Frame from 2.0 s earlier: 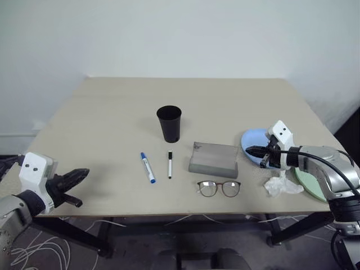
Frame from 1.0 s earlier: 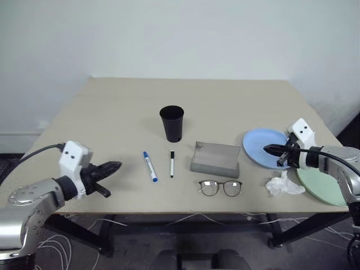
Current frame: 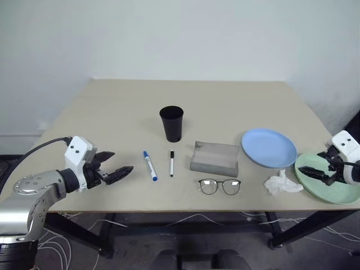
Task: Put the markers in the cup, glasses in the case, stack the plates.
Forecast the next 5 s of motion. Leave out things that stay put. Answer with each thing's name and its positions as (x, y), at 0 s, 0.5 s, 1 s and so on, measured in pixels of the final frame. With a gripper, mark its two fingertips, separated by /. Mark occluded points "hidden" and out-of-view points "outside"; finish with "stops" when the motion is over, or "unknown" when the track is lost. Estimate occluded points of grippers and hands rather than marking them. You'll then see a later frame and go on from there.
green plate: (327, 179) (326, 177) (323, 173) (320, 145) (261, 143) (263, 143) stops
crumpled white tissue: (283, 184) (283, 184) (281, 183) (277, 179) (277, 179) (277, 179) (277, 179) (277, 178) (275, 176) (258, 137) (259, 142)
left gripper: (115, 154)/(133, 167) (116, 154)/(133, 167) (114, 155)/(132, 168) (111, 155)/(130, 168) (112, 156)/(131, 169) (107, 159)/(128, 171) (106, 159)/(127, 171) (107, 157)/(128, 169) stops
right gripper: (298, 169)/(317, 154) (306, 192)/(322, 176) (309, 189)/(317, 180) (310, 160)/(314, 154) (260, 159)/(263, 155) (260, 160)/(261, 152) (275, 179)/(276, 162) (280, 186)/(280, 171) (280, 179)/(281, 174) (265, 140)/(267, 136) (263, 147)/(267, 137)

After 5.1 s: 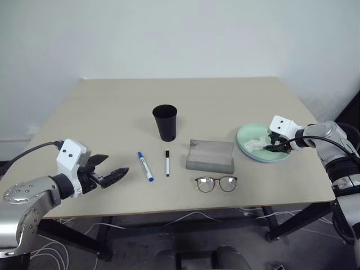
eyeglasses: (217, 184) (217, 184) (217, 184) (217, 184) (217, 184) (217, 184) (218, 185) (218, 179) (218, 149) (217, 154) (215, 155)
left gripper: (109, 156)/(129, 168) (149, 148)/(163, 166) (197, 152)/(204, 175) (213, 166)/(218, 190) (216, 171)/(219, 188) (217, 176)/(219, 183) (219, 179)/(220, 181) (218, 172)/(219, 174) (216, 142)/(217, 144) (212, 146)/(213, 149) (211, 142)/(211, 148)
right gripper: (263, 148)/(267, 137) (264, 163)/(268, 145) (267, 177)/(268, 158) (265, 179)/(267, 160) (264, 179)/(266, 161) (264, 179)/(266, 160) (263, 179)/(265, 161) (262, 178)/(264, 159) (260, 177)/(262, 158) (259, 178)/(262, 159) (258, 180)/(261, 161)

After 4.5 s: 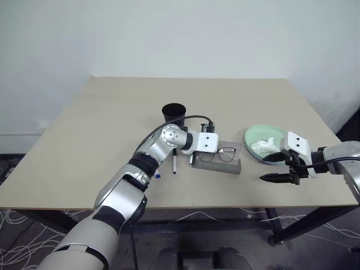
left gripper: (212, 146)/(213, 149) (211, 142)/(211, 148) (209, 138)/(209, 148) (203, 137)/(203, 146) (200, 147)/(200, 152) (196, 156)/(197, 159) (201, 150)/(202, 152) (206, 124)/(208, 126) (210, 130)/(211, 132) (211, 134)/(211, 137) (205, 136)/(206, 139)
right gripper: (259, 178)/(262, 159) (258, 180)/(261, 161) (257, 182)/(260, 164) (257, 181)/(260, 163) (256, 180)/(259, 162) (255, 179)/(259, 161) (255, 178)/(259, 161) (254, 179)/(258, 161) (254, 180)/(257, 162) (251, 180)/(255, 162) (250, 179)/(253, 161)

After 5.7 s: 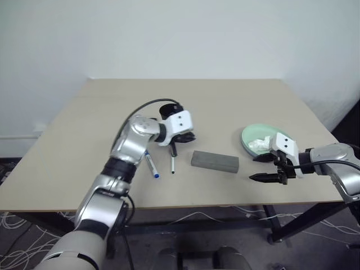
black-capped marker: (174, 161) (174, 161) (179, 161) (186, 160) (186, 160) (186, 160) (184, 160) (191, 153) (191, 130) (182, 99) (179, 88)
left gripper: (194, 134)/(196, 138) (170, 143)/(180, 148) (161, 147)/(177, 151) (166, 147)/(184, 151) (174, 149)/(190, 153) (178, 152)/(192, 155) (181, 154)/(188, 156) (192, 148)/(195, 150) (192, 124)/(196, 126) (181, 93)/(186, 94) (174, 83)/(183, 84)
right gripper: (249, 177)/(253, 160) (246, 176)/(249, 159) (244, 175)/(246, 158) (244, 176)/(246, 158) (243, 176)/(245, 159) (242, 177)/(244, 159) (242, 176)/(244, 159) stops

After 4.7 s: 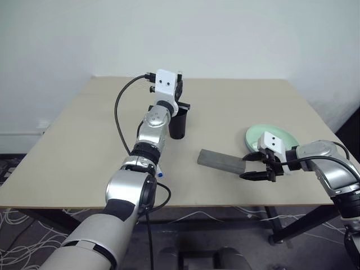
green plate: (270, 143) (270, 143) (270, 143) (270, 143) (270, 143) (270, 143) (267, 142) (263, 140) (264, 140) (266, 141) (268, 141)
crumpled white tissue: (265, 146) (265, 146) (265, 146) (265, 146) (265, 146) (265, 146) (262, 144) (258, 142) (259, 143) (261, 143) (263, 144)
black-capped marker: (179, 86) hidden hidden (179, 123) (179, 123) (179, 123) (177, 123) (173, 123) (173, 123) hidden (178, 123)
blue-capped marker: (153, 163) (153, 163) (153, 163) hidden hidden hidden hidden hidden (189, 123) (188, 76) (173, 83)
left gripper: (177, 81)/(182, 82) (170, 83)/(184, 84) (162, 85)/(187, 87) (147, 95)/(174, 97) (136, 117)/(161, 116) (142, 153)/(163, 152) (148, 160)/(155, 160) (162, 157)/(167, 158) (186, 124)/(191, 126) (184, 82)/(190, 83) (170, 88)/(176, 89)

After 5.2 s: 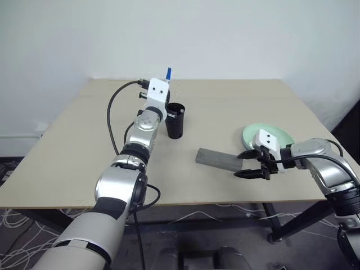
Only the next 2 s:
blue-capped marker: (166, 86) (171, 86) hidden hidden (163, 121)
left gripper: (164, 90)/(170, 91) (169, 90)/(174, 91) (161, 93)/(177, 94) (156, 92)/(180, 95) (112, 105)/(128, 108)

